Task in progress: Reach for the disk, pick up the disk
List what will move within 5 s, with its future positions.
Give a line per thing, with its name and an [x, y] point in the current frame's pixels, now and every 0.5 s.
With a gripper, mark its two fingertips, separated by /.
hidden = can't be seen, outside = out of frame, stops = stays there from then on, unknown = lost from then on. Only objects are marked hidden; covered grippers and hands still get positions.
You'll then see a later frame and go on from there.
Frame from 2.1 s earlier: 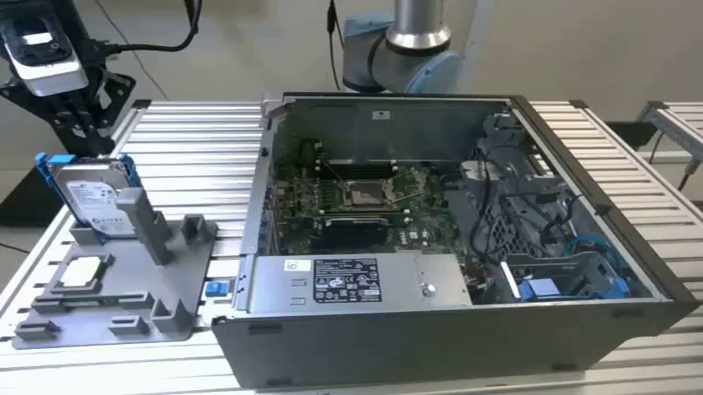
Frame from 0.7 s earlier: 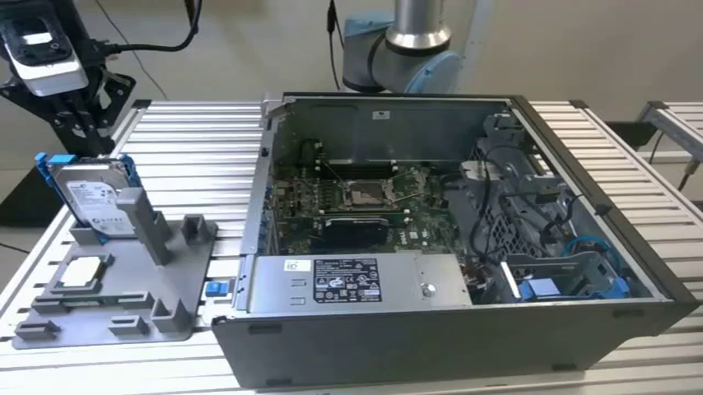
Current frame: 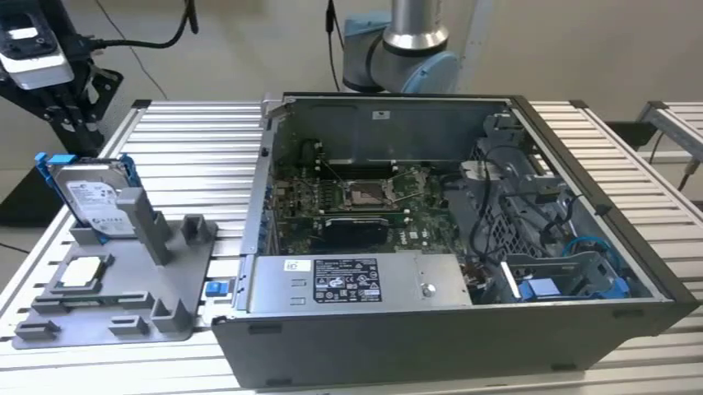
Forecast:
gripper: [98, 146]/[98, 146] [80, 146]/[80, 146] [63, 145]/[63, 145] [54, 146]/[54, 146] stops

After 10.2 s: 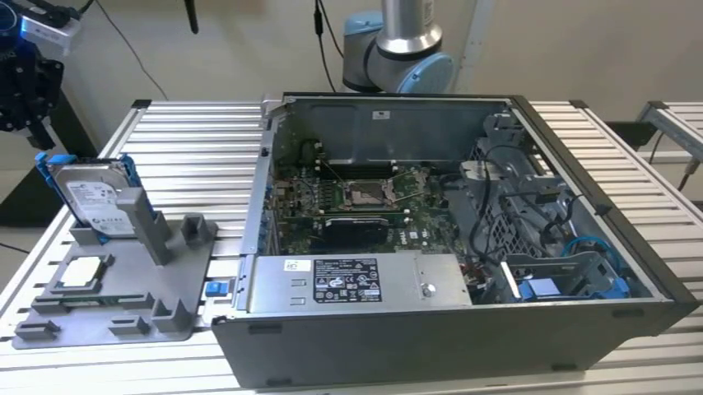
gripper: [46, 149]/[46, 149] [46, 149]/[46, 149] [46, 149]/[46, 149] [51, 150]/[51, 150] [52, 149]/[52, 149] [52, 149]/[52, 149] [71, 122]/[20, 162] [71, 122]/[20, 162] [71, 121]/[21, 161] [76, 123]/[29, 162] [76, 126]/[35, 166]

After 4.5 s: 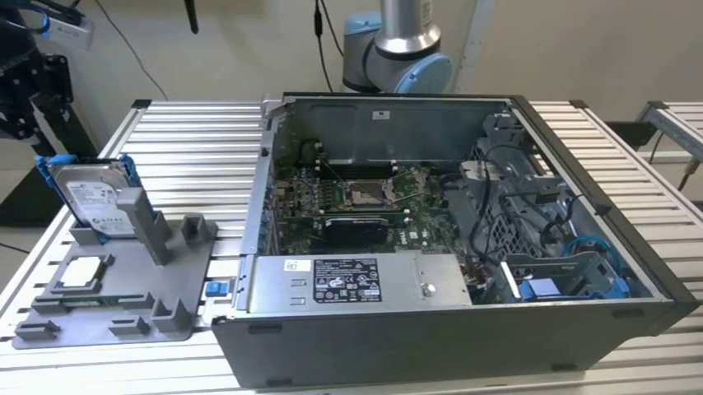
gripper: [76, 123]/[29, 162] [76, 126]/[35, 166] [76, 131]/[37, 171] [76, 136]/[39, 176] [78, 141]/[44, 182] [80, 146]/[49, 187] [83, 151]/[53, 193] [85, 156]/[57, 197] stops

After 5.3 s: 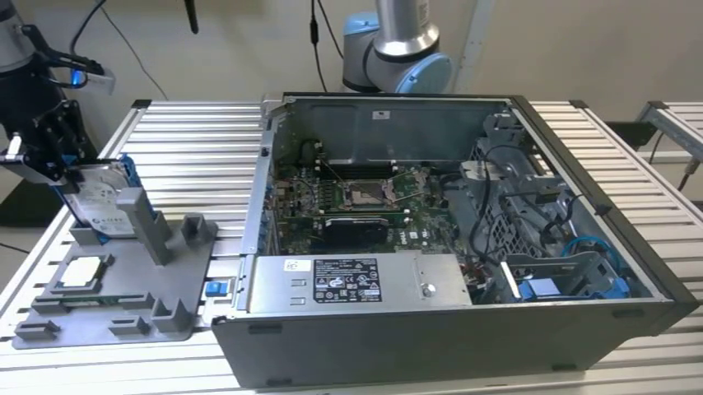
gripper: [88, 160]/[60, 201] [89, 163]/[63, 204] [87, 173]/[69, 200] [82, 191]/[82, 191] stops

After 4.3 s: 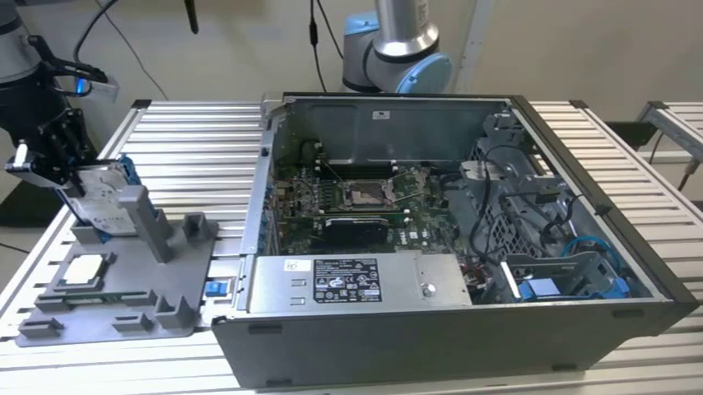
hard disk in blue caddy: [102, 199] [102, 199] [102, 199] [102, 198] [100, 195] [98, 192] [96, 189] [94, 186] [92, 182] [90, 177] [87, 172]
gripper: [83, 191]/[83, 191] [83, 191]/[83, 191] [83, 191]/[83, 191] [83, 191]/[83, 191] [81, 188]/[81, 188] [77, 183]/[77, 183] [74, 178]/[74, 178] [72, 174]/[72, 174] [70, 171]/[70, 171] [67, 167]/[67, 167] [64, 163]/[64, 163]

